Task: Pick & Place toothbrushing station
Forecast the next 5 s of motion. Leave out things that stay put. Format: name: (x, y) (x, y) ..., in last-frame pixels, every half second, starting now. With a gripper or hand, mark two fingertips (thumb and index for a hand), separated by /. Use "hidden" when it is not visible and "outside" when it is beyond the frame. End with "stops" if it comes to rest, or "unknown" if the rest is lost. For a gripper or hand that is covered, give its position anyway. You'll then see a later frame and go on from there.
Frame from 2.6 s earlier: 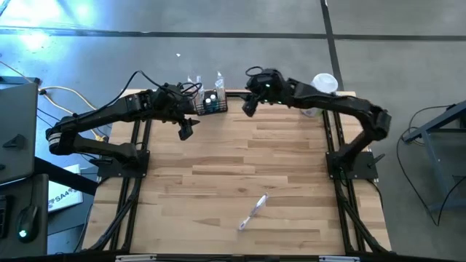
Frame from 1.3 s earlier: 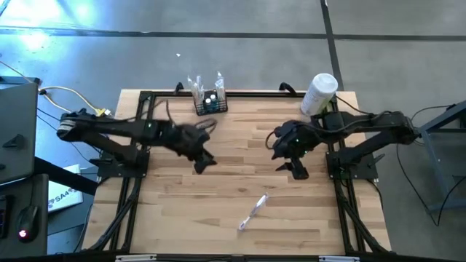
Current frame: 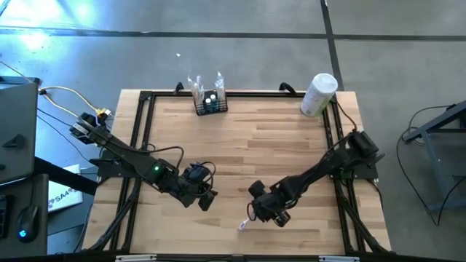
plastic-wrapped toothbrush: (253, 212) (253, 210) (255, 200) (256, 176) (257, 153) (254, 151) (251, 145) (249, 145) (247, 146) (245, 145) (244, 142)
robot's left gripper: (213, 187)/(218, 193) (214, 188)/(219, 194) (216, 185)/(221, 191) (217, 175)/(223, 180) (228, 160)/(234, 164) (243, 143)/(247, 154) (248, 139)/(251, 149) (248, 138)/(251, 148) (249, 136)/(251, 146) (249, 138)/(251, 144) (250, 141)/(250, 142)
robot's right gripper: (264, 212)/(258, 205) (260, 211)/(256, 204) (261, 202)/(260, 201) (274, 172)/(274, 171) (268, 158)/(268, 158) (262, 160)/(262, 159) (259, 152)/(259, 152) (258, 151)/(258, 150) stops

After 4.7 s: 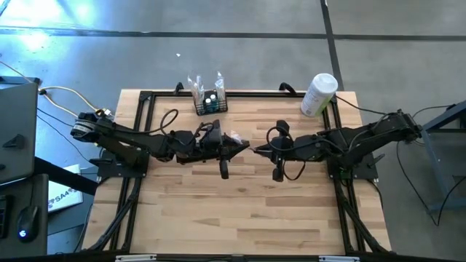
plastic-wrapped toothbrush: (245, 144) (243, 140) (230, 122) hidden hidden hidden hidden hidden hidden hidden (199, 92)
robot's left gripper: (250, 141)/(250, 142) (249, 139)/(249, 140) (234, 120)/(234, 120) (202, 90)/(202, 90) (193, 83)/(193, 83) (200, 84)/(201, 84) (204, 87)/(205, 87) (204, 94)/(204, 95) (202, 97)/(203, 97) (203, 98)/(205, 99) (198, 94)/(202, 96)
robot's right gripper: (255, 152)/(255, 152) (254, 152)/(254, 147) (265, 142)/(268, 129) (275, 136)/(279, 124) (275, 136)/(279, 124) (274, 131)/(279, 119) stops

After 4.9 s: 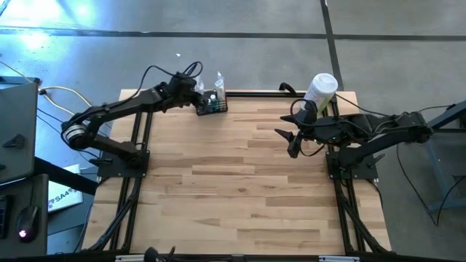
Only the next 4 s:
human hand: outside outside outside outside (9, 232)/(30, 222) (15, 229)/(24, 217) (17, 218)/(29, 211) stops
robot's left gripper: (198, 94)/(202, 96) (194, 95)/(194, 95) (189, 101)/(189, 101) (182, 115)/(182, 115) (181, 124)/(181, 124) (181, 128)/(181, 128) (183, 129)/(183, 129) (185, 133)/(185, 133) (183, 129)/(183, 129)
robot's right gripper: (275, 129)/(280, 119) (298, 121)/(302, 112) (317, 113)/(317, 113) (302, 127)/(303, 127) (298, 136)/(298, 136) (296, 136)/(297, 136) (291, 149)/(291, 149) stops

